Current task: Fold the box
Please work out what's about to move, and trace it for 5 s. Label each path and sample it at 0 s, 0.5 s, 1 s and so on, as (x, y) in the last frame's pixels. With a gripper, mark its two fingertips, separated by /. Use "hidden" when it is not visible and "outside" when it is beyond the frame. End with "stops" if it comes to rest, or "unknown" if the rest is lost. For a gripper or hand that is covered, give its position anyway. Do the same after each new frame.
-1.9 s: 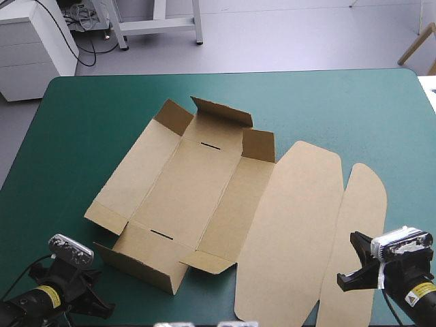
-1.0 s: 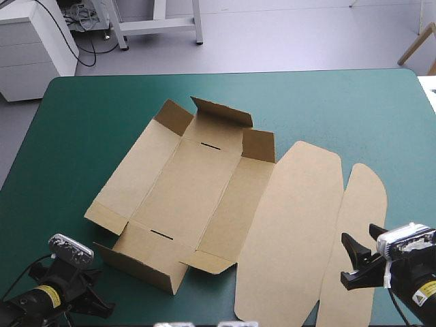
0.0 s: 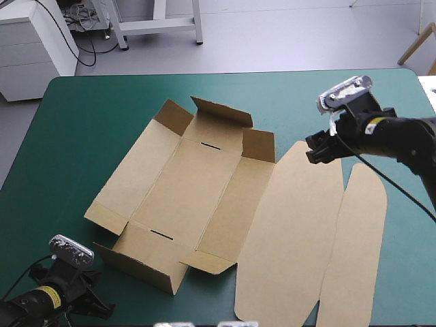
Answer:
brown cardboard box: (244, 214) (244, 214) (244, 214) (244, 214) (242, 214) (243, 210) (227, 217) (222, 220) stops
left gripper: (99, 275)/(95, 272) (99, 275)/(95, 272) (99, 275)/(95, 272) (99, 275)/(95, 272) (98, 270)/(94, 268) (86, 244)/(82, 241) (83, 233)/(79, 230) (82, 232)/(78, 229) (82, 232)/(78, 230) (82, 232)/(78, 229) (82, 226)/(78, 224)
right gripper: (307, 140)/(333, 129) (285, 125)/(298, 116) (262, 138)/(274, 128) (253, 148)/(265, 137) (256, 148)/(260, 144) (252, 146)/(255, 143) (224, 152)/(225, 150) (214, 157)/(215, 153) (210, 155)/(212, 148) (229, 127)/(232, 117) (290, 108)/(298, 99)

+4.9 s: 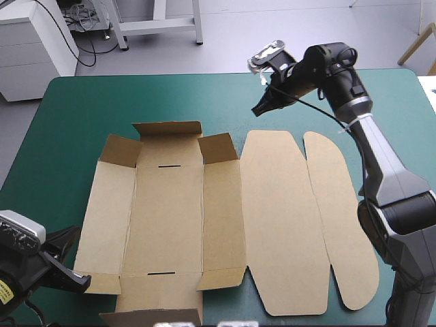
left gripper: (80, 230)/(76, 227) (89, 216)/(86, 214) (87, 199)/(83, 196) (77, 192)/(72, 183) (57, 197)/(40, 186) (51, 201)/(44, 185) (55, 220)/(66, 197) (68, 245)/(85, 216) (83, 250)/(103, 224) (96, 245)/(115, 220) (113, 229)/(117, 224)
right gripper: (275, 107)/(283, 99) (340, 110)/(346, 100) (356, 167)/(362, 159) (372, 207)/(376, 200) (376, 206)/(380, 199) (376, 204)/(380, 197) stops

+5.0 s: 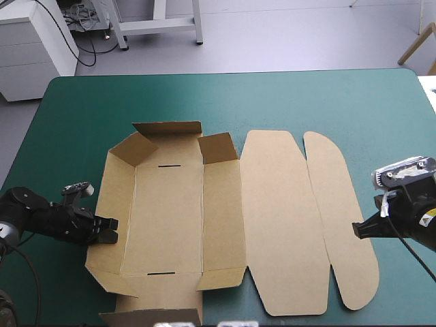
brown cardboard box: (225, 221) (227, 215) (228, 212) (231, 219) (235, 226) (232, 227) stops
left gripper: (114, 228)/(117, 224) (116, 207)/(118, 203) (121, 180)/(124, 177) (159, 147)/(160, 147) (196, 147)/(196, 149) (201, 154)/(200, 157) (198, 157)/(197, 159) stops
right gripper: (376, 202)/(380, 196) (376, 199)/(380, 193) (376, 196)/(379, 191) (375, 193)/(378, 187) (375, 193)/(378, 187) (374, 193)/(378, 187) (369, 182)/(373, 176) (359, 156)/(362, 150) (348, 131)/(351, 124) (333, 114)/(334, 99) (319, 106)/(319, 84)

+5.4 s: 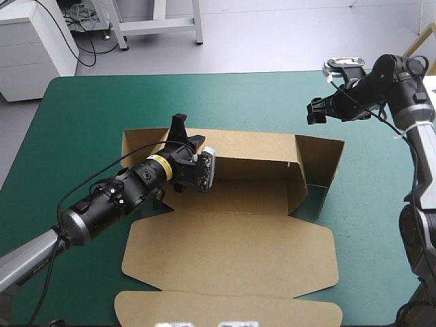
brown cardboard box: (230, 227) (229, 227) (227, 228) (226, 228) (226, 228) (226, 228) (225, 229) (225, 230) (228, 237) (230, 239) (231, 240)
left gripper: (198, 156)/(197, 159) (197, 156)/(197, 158) (197, 155)/(196, 158) (197, 155)/(196, 158) (197, 155)/(196, 158) (197, 156)/(196, 158) (198, 157)/(197, 161) (201, 154)/(197, 168) (209, 158)/(203, 190) (206, 159)/(202, 196) (200, 158)/(199, 198)
right gripper: (311, 121)/(313, 101) (312, 148)/(312, 127) (313, 175)/(311, 154) (305, 195)/(299, 178) (291, 194)/(297, 180) (280, 190)/(300, 176) (279, 182)/(299, 173) (287, 179)/(293, 176) (286, 179)/(291, 175) stops

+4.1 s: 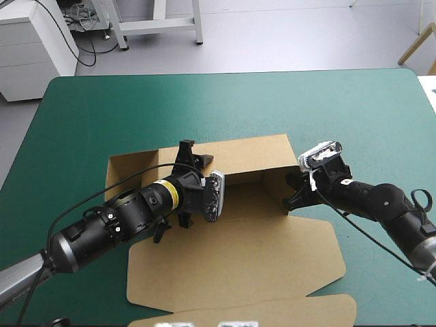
brown cardboard box: (229, 238) (230, 239) (231, 240) (232, 240) (240, 237) (249, 234) (254, 227) (256, 218) (255, 214) stops
left gripper: (211, 159)/(204, 194) (205, 159)/(201, 196) (200, 158)/(198, 198) (193, 157)/(194, 200) (133, 146)/(132, 167) (73, 135)/(71, 134) (63, 132)/(61, 128) (66, 132)/(63, 128) (67, 134)/(64, 130) stops
right gripper: (285, 178)/(290, 175) (285, 178)/(290, 175) (285, 178)/(290, 175) (285, 178)/(290, 174) (291, 173)/(295, 170) (297, 169)/(301, 166) (306, 168)/(310, 165) (294, 143)/(300, 140) (280, 127)/(289, 124) (287, 114)/(295, 112) (283, 120)/(293, 118)

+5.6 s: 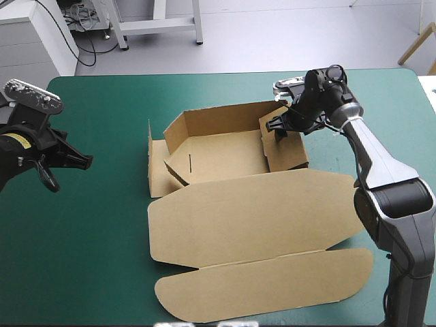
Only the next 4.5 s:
brown cardboard box: (255, 213) (255, 213) (259, 215) (264, 216) (276, 200) (283, 183) (277, 183) (274, 188) (264, 184) (262, 181)
left gripper: (67, 136)/(64, 132) (67, 136)/(64, 132) (67, 136)/(64, 132) (70, 141)/(67, 138) (73, 157)/(70, 153) (95, 166)/(93, 163) (143, 162)/(142, 157) (153, 151)/(151, 145) (170, 150)/(161, 141) (184, 143)/(172, 133)
right gripper: (277, 140)/(300, 134) (277, 144)/(302, 137) (284, 144)/(297, 140) (289, 143)/(295, 140) (308, 122)/(312, 120) (324, 101)/(329, 100) (322, 101)/(327, 100) (310, 112)/(315, 111) (300, 110)/(305, 109) (294, 108)/(299, 107)

